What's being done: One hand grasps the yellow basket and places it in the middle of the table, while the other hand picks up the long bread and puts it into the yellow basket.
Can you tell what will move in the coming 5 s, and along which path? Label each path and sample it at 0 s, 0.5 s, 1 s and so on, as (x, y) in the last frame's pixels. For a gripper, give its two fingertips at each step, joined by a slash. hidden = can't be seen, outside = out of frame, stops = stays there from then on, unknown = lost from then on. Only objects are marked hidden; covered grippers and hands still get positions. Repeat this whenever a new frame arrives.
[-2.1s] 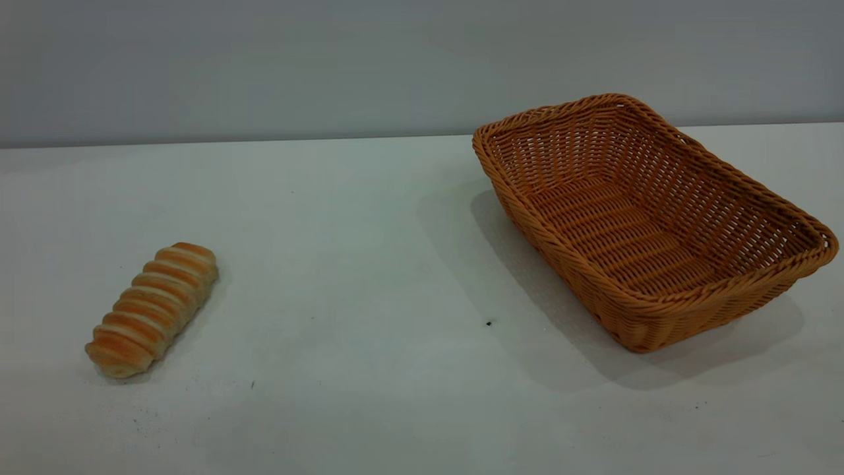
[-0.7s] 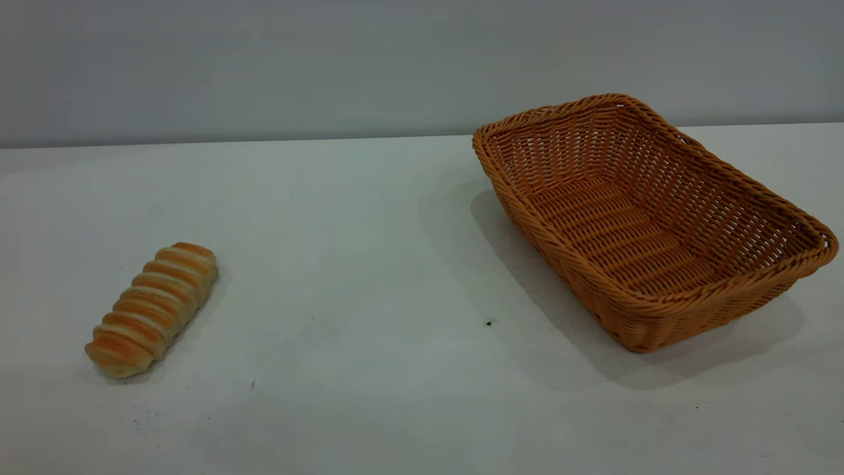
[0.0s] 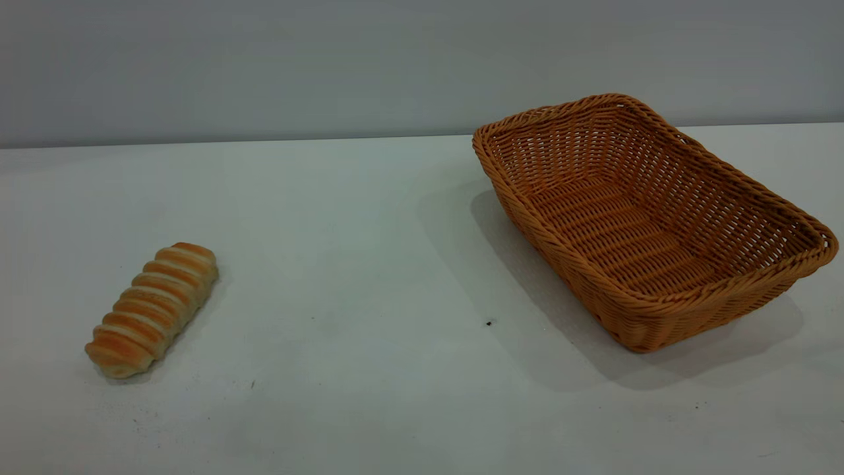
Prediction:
yellow-brown wicker basket: (649, 224) (649, 224) (649, 224) (649, 224) (652, 221) (657, 217) (655, 220) (654, 222) (654, 222) (634, 230) (588, 248)
robot's right gripper: outside outside (839, 134)/outside outside (776, 178)/(835, 223) (763, 214)/(823, 257) (797, 143)/outside (751, 197)/(827, 232) (716, 243)/(789, 276) (712, 280)/(783, 311) (738, 287)/(750, 293)

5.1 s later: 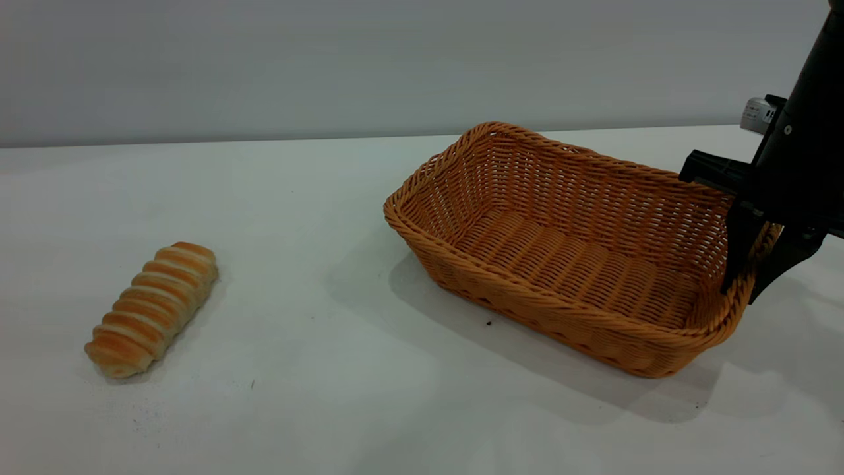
yellow-brown wicker basket: (580, 251) (528, 252) (457, 276) (397, 296) (389, 295) stops
robot's left gripper: outside outside outside outside outside outside outside outside/(26, 255) (15, 238)/(68, 253) (88, 279)/(132, 290) (114, 309)/(154, 320)
robot's right gripper: (739, 287)/(751, 293) (693, 239)/(705, 244) (618, 247)/(630, 250) (569, 280)/(580, 284) (541, 270)/(585, 283) (550, 200)/(611, 207) (603, 103)/(663, 101) (618, 55)/(680, 54) (602, 53)/(663, 56) stops

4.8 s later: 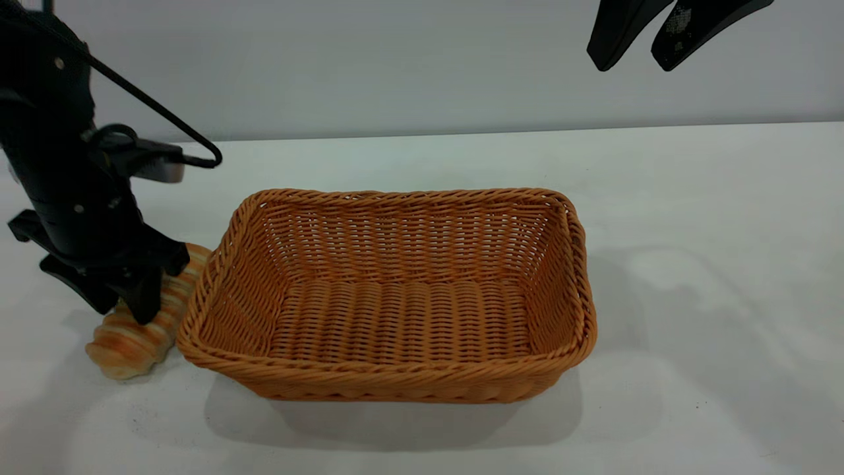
long ridged bread: (153, 309) (154, 307) (138, 249) (194, 166) (281, 167) (348, 226) (356, 244) stops
robot's left gripper: (107, 300)/(149, 311) (132, 318)/(151, 323) (131, 290)/(138, 292) (141, 132)/(149, 133) (292, 171)/(299, 173) (343, 238)/(355, 243) (327, 208)/(385, 230) (272, 54)/(317, 69) outside outside outside
robot's right gripper: (602, 54)/(662, 55) (587, 49)/(646, 53) (582, 48)/(640, 52) (580, 47)/(638, 52) (580, 47)/(638, 52) (580, 47)/(638, 52) (580, 47)/(638, 51) (591, 13)/(650, 18) outside outside outside

